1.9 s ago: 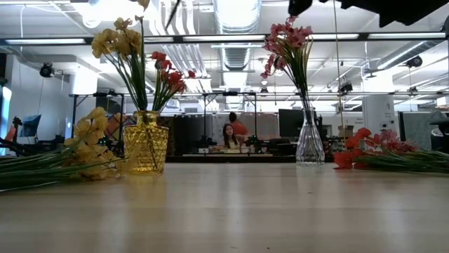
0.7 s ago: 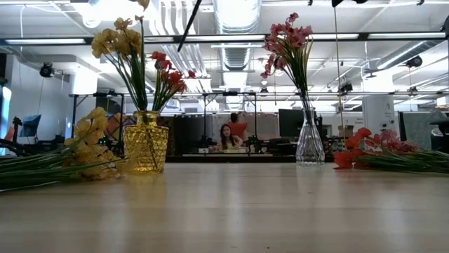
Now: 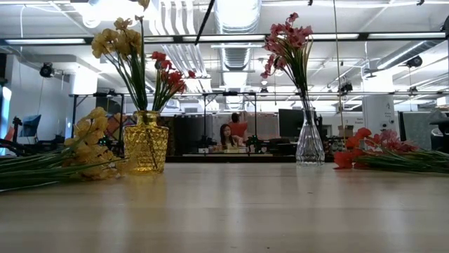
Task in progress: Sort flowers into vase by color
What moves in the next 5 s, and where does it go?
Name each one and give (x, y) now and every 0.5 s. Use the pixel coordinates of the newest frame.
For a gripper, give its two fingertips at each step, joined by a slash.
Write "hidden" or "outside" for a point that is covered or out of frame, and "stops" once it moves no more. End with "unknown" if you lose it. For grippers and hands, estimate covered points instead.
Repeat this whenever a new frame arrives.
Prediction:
pink-red flower bunch: (205, 21) (250, 10) (247, 16) (243, 23) (240, 24) (232, 22) (212, 17) (184, 25) (156, 32) (145, 39) (144, 49)
robot's left gripper: outside outside outside outside outside outside outside outside (152, 13)/(152, 13) (148, 34)/(148, 34) (145, 50)/(145, 50)
robot's right gripper: outside outside outside outside outside outside outside (250, 7)/(249, 15) (251, 14)/(247, 23) (255, 39)/(251, 46) (253, 43)/(251, 50)

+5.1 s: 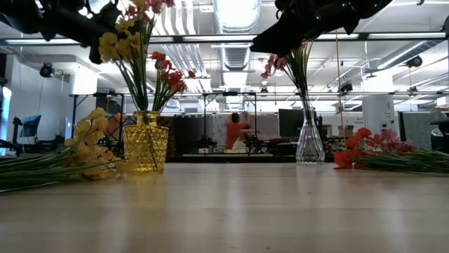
pink-red flower bunch: (145, 51) (146, 55) (147, 60) (148, 64) (146, 65) (145, 68) (145, 71) (145, 74) (145, 77) (144, 79) (144, 82)
robot's left gripper: (145, 54)/(145, 54) (140, 53)/(141, 53) (143, 59)/(143, 59) (151, 67)/(151, 67) (148, 67)/(148, 67) (147, 71)/(147, 71) (148, 78)/(148, 78) (149, 82)/(149, 82) (148, 83)/(150, 82) (147, 83)/(151, 81) (143, 85)/(149, 82)

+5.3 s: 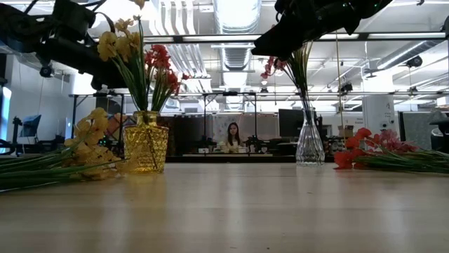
robot's left gripper: (140, 83)/(147, 80) (132, 81)/(140, 78) (117, 78)/(126, 73) (99, 60)/(109, 54) (92, 31)/(101, 21) (106, 22)/(109, 8) (110, 5)/outside (110, 6)/outside (110, 8)/outside (112, 9)/outside outside
robot's right gripper: (255, 45)/(252, 53) (254, 45)/(252, 53) (254, 45)/(252, 53) (254, 45)/(252, 53) (266, 62)/(266, 74) (318, 92)/(323, 105) (412, 108)/(421, 111) (448, 122)/outside (442, 130)/outside (373, 111)/(390, 118) (335, 85)/(345, 99)

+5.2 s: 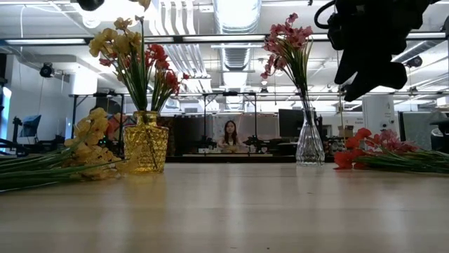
yellow flower bunch: (62, 160) (62, 160) (62, 160) (62, 160) (62, 160) (67, 160) hidden hidden hidden hidden (149, 3)
robot's left gripper: outside (92, 19)/outside (32, 5)/outside outside outside outside outside outside outside outside outside
robot's right gripper: (340, 84)/(349, 99) (351, 82)/(354, 98) (362, 81)/(359, 97) (365, 83)/(361, 99) (368, 82)/(364, 98) (369, 82)/(364, 98) (369, 82)/(363, 98) (369, 82)/(363, 98) (347, 42)/(334, 63) outside outside

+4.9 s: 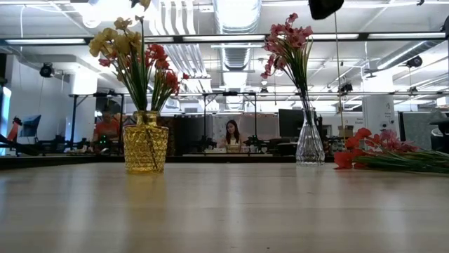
yellow flower bunch: (134, 3) (192, 22) (208, 26) (225, 25) (235, 25) (232, 28) (228, 30) (226, 32) (207, 30) (179, 34) (162, 42)

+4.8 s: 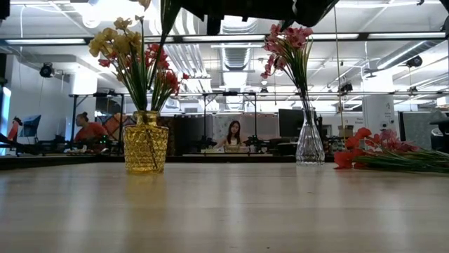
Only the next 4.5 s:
yellow flower bunch: (164, 37) (161, 45) (161, 47) (161, 48) (160, 52) (159, 60) (159, 71) stops
robot's right gripper: outside (159, 9)/(159, 9) (160, 13)/(160, 13) (160, 14)/(160, 15) (157, 25)/(159, 28) (150, 27)/(155, 36) (154, 35)/(163, 48) (170, 22)/(177, 37) outside/(208, 13) (289, 38)/(295, 57)

